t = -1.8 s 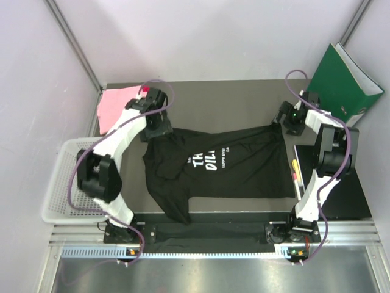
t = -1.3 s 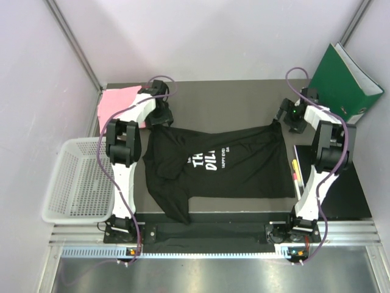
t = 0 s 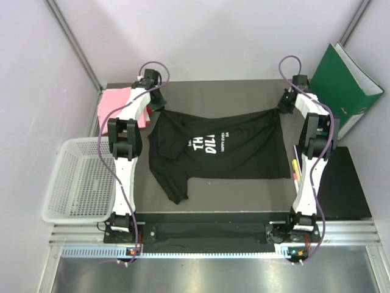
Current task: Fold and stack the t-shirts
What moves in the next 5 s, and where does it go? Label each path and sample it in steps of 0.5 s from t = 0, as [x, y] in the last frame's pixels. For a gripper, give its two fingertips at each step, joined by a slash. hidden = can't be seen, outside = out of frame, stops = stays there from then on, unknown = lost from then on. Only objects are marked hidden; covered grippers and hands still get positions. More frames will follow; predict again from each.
black t-shirt with white lettering: [216, 148] [215, 143] [214, 143] [214, 143] [214, 143] [214, 143] [214, 143] [214, 143] [214, 142] [214, 141] [214, 137]
robot's left gripper: [162, 110]/[162, 110] [154, 105]/[163, 99] [155, 116]/[166, 110] [160, 169]/[170, 162] [161, 181]/[172, 175] [163, 182]/[176, 179] [166, 187]/[180, 187] [176, 193]/[189, 196] [174, 187]/[174, 187] [160, 173]/[160, 173] [153, 151]/[153, 151]
robot's right gripper: [276, 111]/[276, 111] [273, 104]/[289, 112] [275, 114]/[292, 122] [272, 149]/[286, 156] [276, 163]/[290, 171] [273, 172]/[283, 183] [280, 168]/[281, 169] [281, 166]/[281, 166] [280, 166]/[280, 166] [281, 164]/[281, 164] [285, 149]/[285, 149]

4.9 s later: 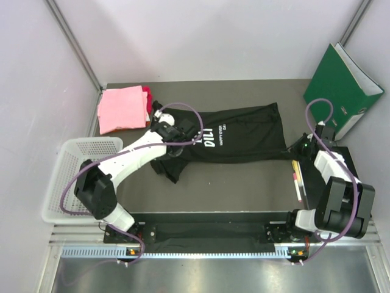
black t-shirt with white lettering: [214, 138] [214, 133] [214, 131] [215, 129] stops
robot's left gripper: [155, 154]/[155, 154] [155, 133]/[155, 133] [150, 121]/[150, 121] [155, 114]/[155, 114] [149, 110]/[166, 106] [160, 118]/[169, 117] [165, 128]/[166, 128] [163, 122]/[163, 122] [168, 99]/[171, 98] [160, 110]/[176, 105] [153, 124]/[168, 120]
robot's right gripper: [284, 152]/[284, 152] [281, 138]/[281, 138] [274, 121]/[275, 121] [265, 116]/[277, 127] [259, 110]/[273, 120] [258, 111]/[272, 120] [257, 112]/[270, 123] [257, 111]/[269, 121] stops

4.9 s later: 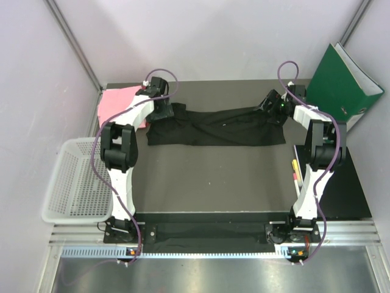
robot's left gripper: [154, 122]/[168, 118] [158, 132]/[158, 132] [152, 131]/[152, 131] [141, 146]/[159, 143] [149, 125]/[165, 121] [161, 118]/[173, 114] [161, 117]/[173, 114] [168, 118]/[168, 118] [173, 108]/[173, 108] [170, 104]/[179, 102] [170, 115]/[177, 114]

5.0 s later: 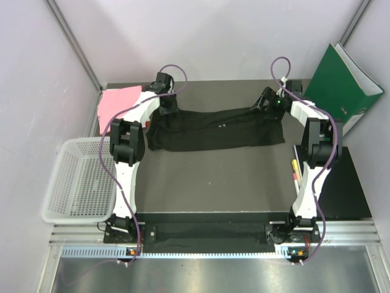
robot's left gripper: [170, 115]/[177, 114] [167, 121]/[175, 119] [170, 120]/[170, 120] [170, 116]/[170, 116] [177, 104]/[178, 103] [174, 108]/[184, 106] [154, 118]/[165, 115] [154, 127]/[159, 125] [155, 132]/[159, 131] [150, 133]/[154, 131] [155, 132]/[155, 132]
robot's right gripper: [251, 109]/[264, 117] [251, 110]/[264, 118] [250, 110]/[264, 118] [250, 110]/[263, 119] [250, 111]/[263, 119] [250, 112]/[263, 120] [230, 104]/[247, 107] [197, 113]/[208, 117] [175, 109]/[182, 114] [178, 110]/[185, 115] [182, 116]/[188, 120]

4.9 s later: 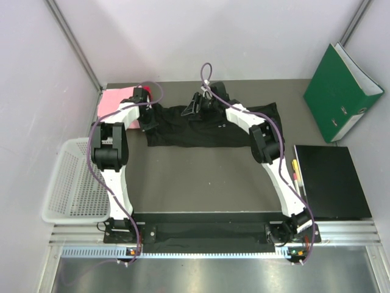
robot's left gripper: [155, 132]/[155, 132] [156, 132]/[156, 132] [156, 132]/[156, 132] [156, 134]/[156, 134] [152, 132]/[152, 132] [150, 141]/[150, 141] [144, 143]/[153, 140] [149, 139]/[158, 135] [146, 142]/[156, 137] [148, 145]/[157, 140] [150, 139]/[160, 136]
robot's right gripper: [182, 115]/[188, 119] [186, 118]/[191, 121] [188, 119]/[191, 121] [187, 122]/[188, 122] [189, 123]/[189, 123] [189, 122]/[189, 122] [208, 99]/[222, 103] [259, 107]/[274, 113] [267, 114]/[283, 119] [270, 119]/[278, 122] [271, 130]/[271, 130]

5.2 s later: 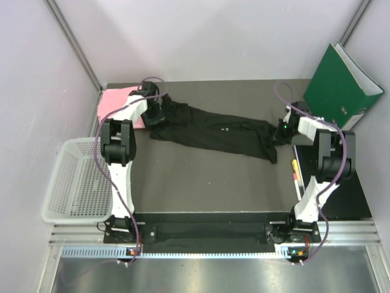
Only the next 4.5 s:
black t-shirt with white lettering: [214, 130] [216, 135] [217, 136] [218, 137] [218, 137] [218, 137] [213, 149] [206, 159] [202, 163] [202, 163]
robot's left gripper: [154, 130]/[163, 126] [164, 109]/[172, 104] [152, 97]/[170, 90] [202, 170]/[218, 164] [227, 187]/[243, 181] [243, 181]/[243, 180] [221, 194]/[221, 194] [179, 211]/[187, 210] [162, 159]/[183, 153] [160, 148]/[179, 140]
robot's right gripper: [270, 145]/[270, 145] [263, 168]/[270, 170] [266, 154]/[287, 159] [268, 140]/[288, 146] [270, 129]/[288, 135] [269, 125]/[288, 133] [266, 132]/[285, 138] [237, 135]/[255, 137] [214, 115]/[227, 120] [196, 109]/[209, 114]

